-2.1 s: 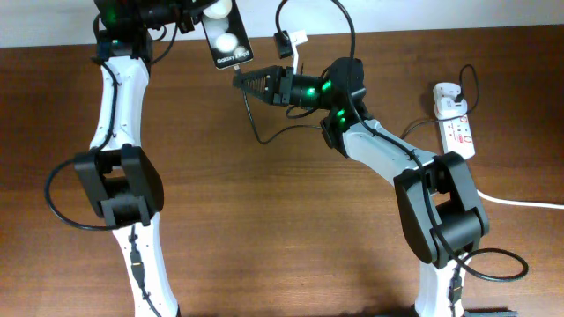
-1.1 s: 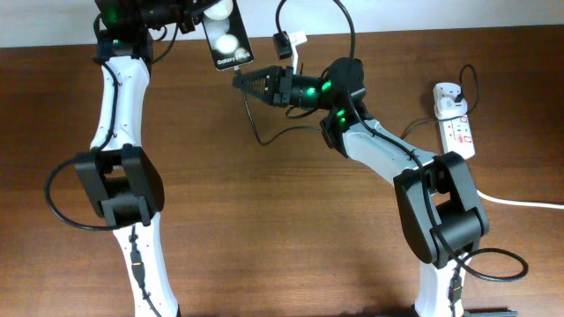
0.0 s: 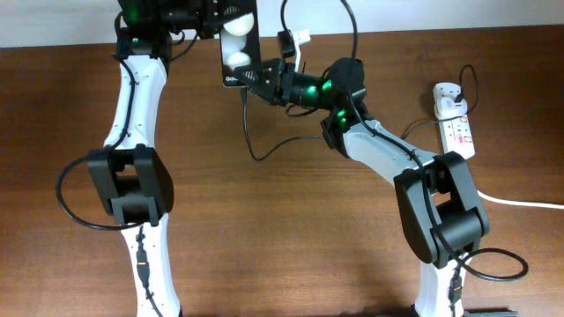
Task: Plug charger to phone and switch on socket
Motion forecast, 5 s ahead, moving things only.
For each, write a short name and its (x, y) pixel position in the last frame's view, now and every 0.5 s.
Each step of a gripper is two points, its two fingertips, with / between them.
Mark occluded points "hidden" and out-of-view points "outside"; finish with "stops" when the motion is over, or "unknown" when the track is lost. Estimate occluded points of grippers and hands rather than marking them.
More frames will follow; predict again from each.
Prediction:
black Galaxy phone: (240, 42) (210, 41) (209, 41) (229, 49) (249, 57) (264, 64) (265, 64) (265, 64) (265, 65) (286, 80) (302, 101)
black charger cable: (339, 137) (331, 138) (333, 151) (342, 151) (350, 150) (357, 149) (357, 150) (357, 150) (357, 151) (358, 154) (360, 156)
robot's left gripper: (248, 10)/(248, 10) (216, 7)/(216, 6) (216, 7)/(216, 7) (251, 24)/(251, 23) (268, 32)/(268, 32) (271, 37)/(271, 37) (271, 37)/(271, 37) (271, 37)/(271, 37) (272, 38)/(272, 37) (295, 58)/(296, 58) (313, 81)/(314, 81)
robot's right gripper: (237, 72)/(239, 79) (264, 64)/(271, 82) (297, 132)/(320, 151) (310, 145)/(336, 161) (325, 144)/(354, 159) (336, 126)/(364, 143) (336, 100)/(368, 118) (347, 151)/(381, 166) (349, 163)/(380, 175) (354, 129)/(387, 143) (354, 131)/(388, 145)

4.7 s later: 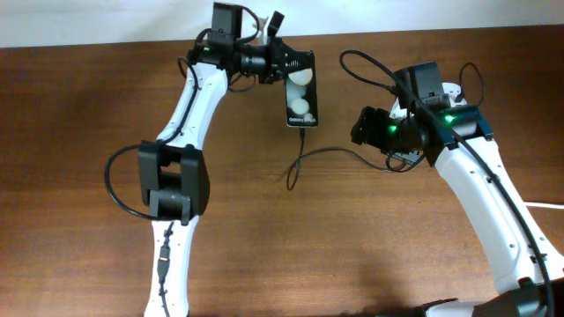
black Galaxy phone: (300, 89) (304, 109) (306, 123) (306, 132) (306, 137) stops
black charger cable: (360, 156) (360, 157) (360, 160) (360, 163) (361, 166) (361, 166) (361, 166) (362, 167) stops
robot's left gripper: (308, 64)/(308, 63) (312, 89)/(312, 88) (318, 104)/(319, 104) (305, 112)/(306, 112) (297, 119)/(322, 108) (266, 127)/(300, 117) (231, 87)/(272, 85) (218, 64)/(264, 69) stops
robot's right gripper: (354, 131)/(388, 145) (354, 131)/(388, 145) (353, 131)/(389, 145) (353, 131)/(390, 145) (353, 131)/(390, 145) (353, 132)/(390, 146) (351, 130)/(392, 144) (352, 130)/(393, 144) (434, 114)/(468, 135) (468, 98)/(501, 115) (432, 104)/(462, 114)

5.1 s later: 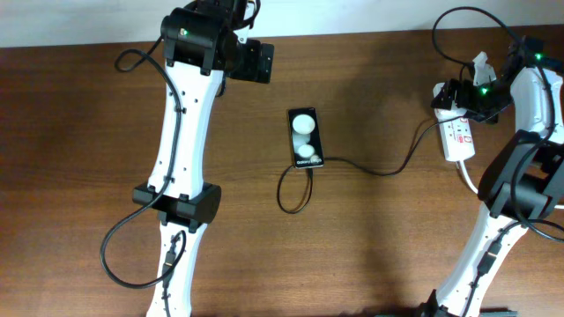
robot's right gripper: (432, 104)/(462, 114) (431, 106)/(461, 117) (429, 106)/(459, 118) (437, 102)/(464, 117) (431, 102)/(462, 114) (430, 105)/(461, 116) (431, 108)/(461, 119) (429, 109)/(460, 118) (427, 107)/(459, 117) (443, 99)/(474, 115) (498, 56)/(545, 73)

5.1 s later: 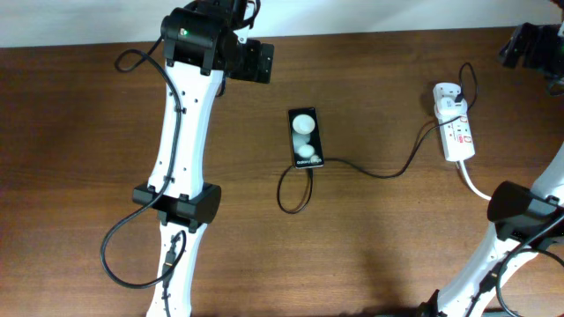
robot's left gripper: (217, 64)/(263, 69) (217, 64)/(263, 69) (205, 90)/(247, 93) (162, 152)/(206, 148) (142, 186)/(188, 178) (145, 210)/(188, 203) (141, 204)/(188, 201) stops
robot's right gripper: (498, 55)/(545, 73) (498, 55)/(545, 73) (498, 56)/(545, 73) (499, 56)/(545, 73) (499, 56)/(545, 73) (499, 56)/(545, 73) (499, 56)/(545, 73) (499, 56)/(545, 73) (500, 49)/(546, 66) (439, 43)/(488, 40) (406, 142)/(458, 127)

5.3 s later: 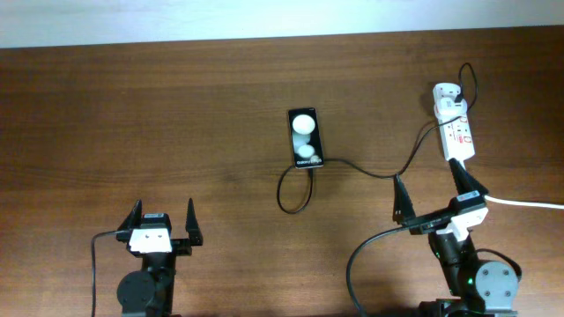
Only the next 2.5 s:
robot's right gripper: (398, 173)/(450, 158) (388, 192)/(433, 181) stops

